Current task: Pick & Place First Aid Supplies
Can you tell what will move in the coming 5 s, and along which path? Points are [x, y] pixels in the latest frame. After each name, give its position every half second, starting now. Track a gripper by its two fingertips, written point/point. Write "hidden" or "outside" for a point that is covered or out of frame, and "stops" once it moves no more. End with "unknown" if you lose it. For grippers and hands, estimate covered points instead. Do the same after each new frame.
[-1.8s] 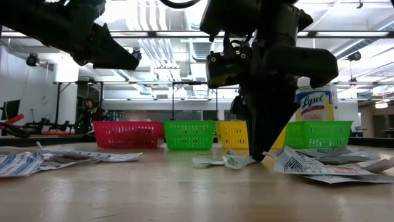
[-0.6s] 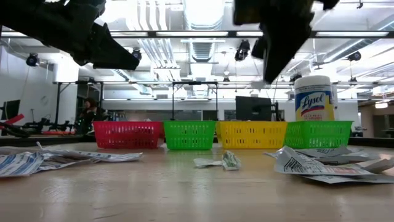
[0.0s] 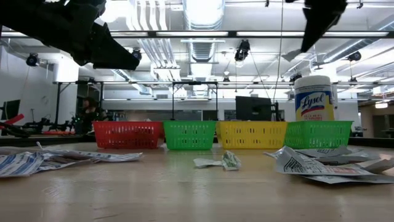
small white packet: [291, 55] [306, 70] [315, 82] [306, 85] [304, 97] hidden hidden hidden hidden hidden hidden
robot's right gripper: [303, 52]/[303, 52] [320, 65]/[320, 65] [322, 76]/[322, 76] [313, 78]/[313, 78] [309, 90]/[309, 90] [310, 114]/[310, 114] [311, 125]/[311, 125] [310, 127]/[310, 127] [311, 127]/[309, 127] [314, 114]/[310, 114] [299, 83]/[296, 87]

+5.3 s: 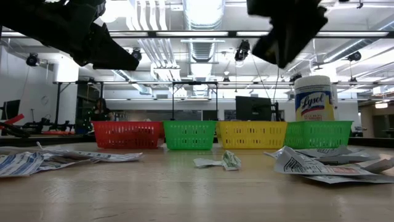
narrow white bandage packet: [209, 163] [209, 163] [209, 163] [209, 163] [209, 163] [209, 163] [209, 163] [209, 163] [218, 162] [225, 150] [230, 143]
robot's right gripper: [289, 63]/[284, 68] [255, 75]/[251, 79] [237, 122]/[234, 124] [235, 141]/[232, 142] [228, 139]/[225, 140] [233, 148]/[230, 149] [233, 151]/[230, 152] [234, 152]/[231, 152] [231, 153]/[228, 153] [231, 157]/[231, 157] [235, 160]/[235, 160]

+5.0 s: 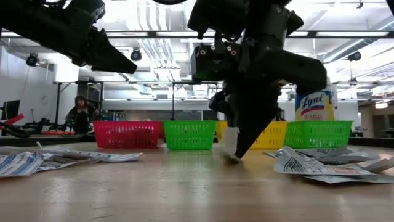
white packet with green print: [231, 155] [236, 155] [236, 157] [236, 157] [236, 157] [236, 157] [238, 157] [235, 152] [241, 150] [247, 153] [247, 157]
narrow white bandage packet: [230, 143] [235, 154] [237, 158] [237, 158] [237, 158] [237, 158] [238, 159] [233, 155] [239, 153] [246, 156] [247, 159]
robot's right gripper: [235, 160]/[235, 160] [240, 153]/[240, 153] [240, 140]/[240, 140] [237, 135]/[234, 135] [233, 142]/[225, 141] [236, 157]/[231, 156] [234, 151]/[232, 151] [234, 146]/[234, 146] [237, 134]/[237, 134] [239, 140]/[239, 140] [241, 145]/[241, 145]

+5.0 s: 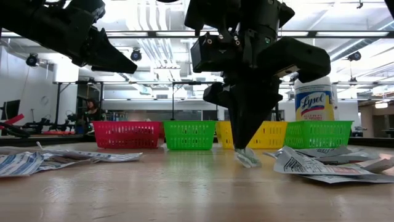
white packet with green print: [247, 157] [243, 159] [243, 159] [235, 157] [262, 137] [290, 118] [305, 99] [304, 94] [309, 111] hidden hidden
narrow white bandage packet: [247, 159] [242, 162] [242, 162] [236, 160] stops
robot's right gripper: [241, 145]/[241, 145] [241, 147]/[237, 147] [239, 148]/[237, 148] [234, 147]/[234, 147] [242, 128]/[242, 128] [289, 111]/[289, 111] [307, 88]/[307, 88] [313, 83]/[313, 83] [317, 112]/[317, 112] [319, 125]/[319, 125] [312, 127]/[316, 126]

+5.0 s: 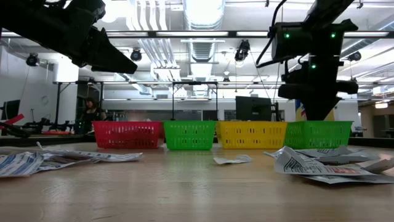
narrow white bandage packet: [233, 160] [233, 160] [233, 160] [233, 160] [233, 160] [233, 160] [235, 156] [238, 152] [244, 145] [266, 123] [288, 101]
robot's right gripper: [312, 127]/[316, 126] [294, 98]/[297, 99] [270, 56]/[270, 60] [266, 55]/[263, 63] [260, 106]/[253, 113] [247, 137]/[244, 140] [241, 148]/[243, 149] [244, 161]/[246, 160] [256, 162]/[256, 162] [270, 142]/[270, 142] [287, 108]/[287, 108]

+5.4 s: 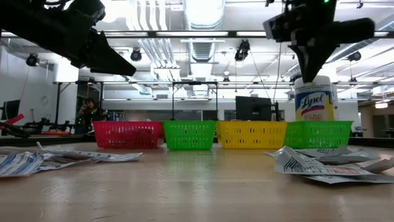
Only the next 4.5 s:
narrow white bandage packet: [306, 84] [305, 97] [304, 110] [303, 123] hidden hidden hidden hidden hidden hidden
robot's right gripper: [308, 83]/[308, 83] [309, 79]/[309, 79] [302, 101]/[302, 101] [306, 122]/[306, 122] [308, 130]/[308, 130] [307, 130]/[306, 129] [300, 116]/[294, 112] [289, 102]/[285, 101] [286, 53]/[281, 60] [314, 31]/[306, 40]

